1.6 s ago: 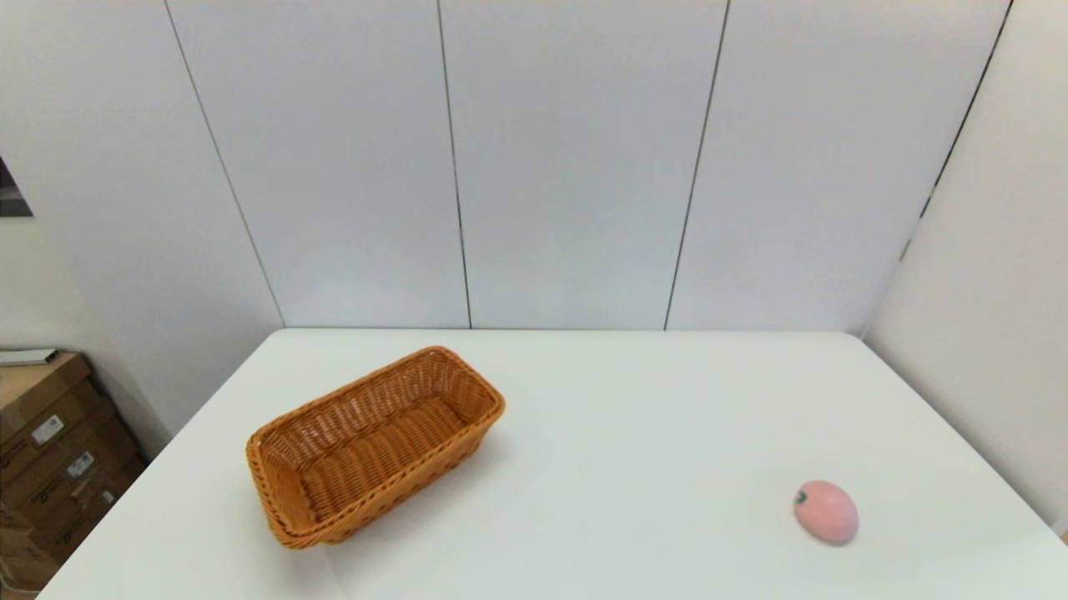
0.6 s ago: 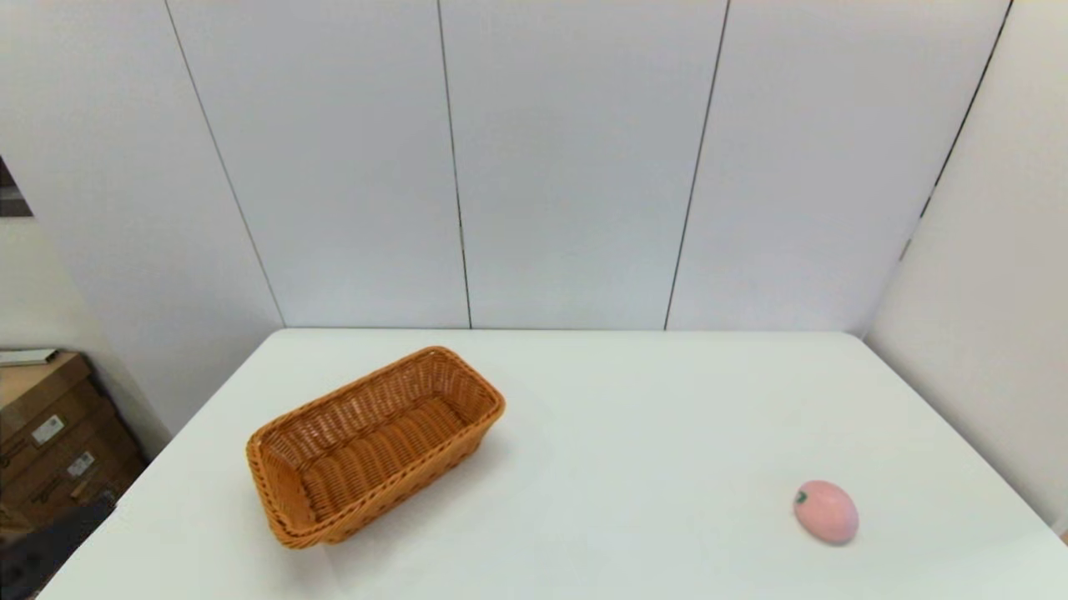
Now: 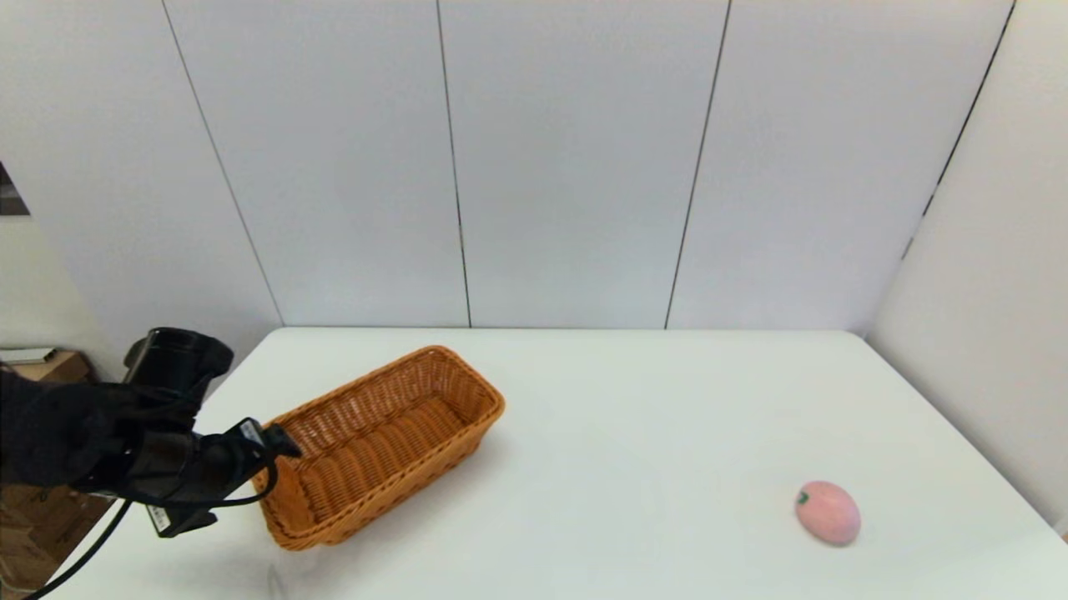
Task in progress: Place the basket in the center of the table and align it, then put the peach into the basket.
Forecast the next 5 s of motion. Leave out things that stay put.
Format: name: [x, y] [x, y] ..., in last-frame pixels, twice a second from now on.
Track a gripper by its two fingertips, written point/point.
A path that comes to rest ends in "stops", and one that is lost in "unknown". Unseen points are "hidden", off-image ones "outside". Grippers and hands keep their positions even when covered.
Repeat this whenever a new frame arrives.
brown wicker basket: [374, 447] [381, 442] [389, 437] [470, 419] [573, 425] [594, 469] [592, 497] stops
left gripper: [304, 453]/[272, 478] [314, 459]/[291, 477] [324, 465]/[310, 475] [381, 445]/[368, 455] [464, 441]/[451, 452] [488, 468]/[476, 478] [489, 488]/[476, 496] [498, 491]/[467, 499] [465, 432]/[435, 438] [409, 344]/[395, 346] [110, 357]/[100, 362]

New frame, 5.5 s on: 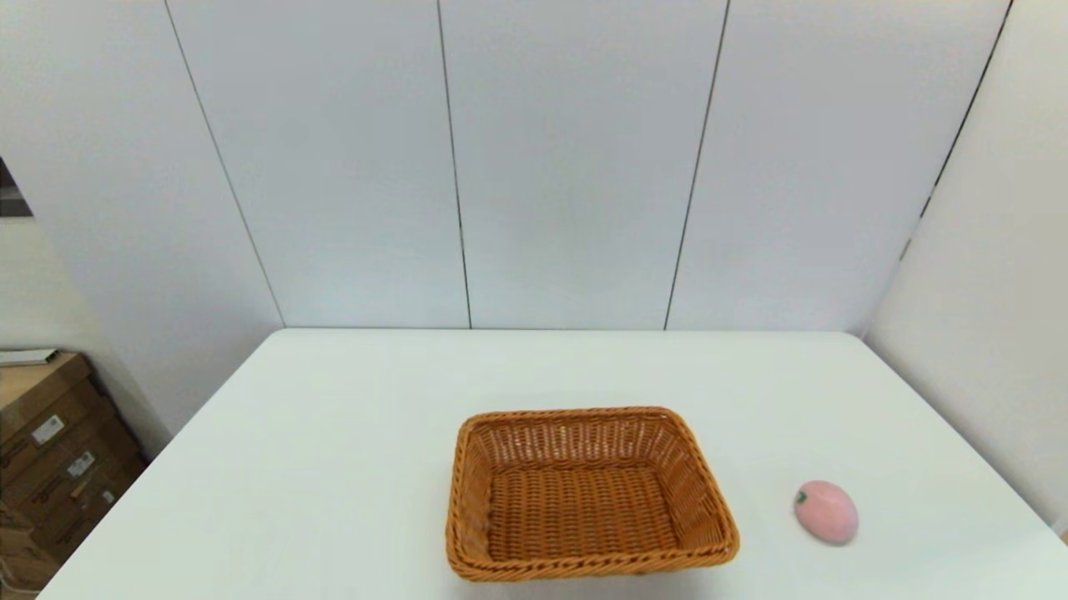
pink peach: [826, 512] [826, 512] [826, 512] [820, 503] [789, 462] [759, 421] [689, 426] [615, 486] [605, 528] stops
right gripper: outside outside [884, 552]/[971, 535] [789, 495]/[820, 478] [769, 456]/[796, 442] [750, 417]/[772, 407] [685, 423]/[708, 413] [611, 472]/[637, 457] [612, 445]/[662, 424] [776, 333]/[869, 311] outside

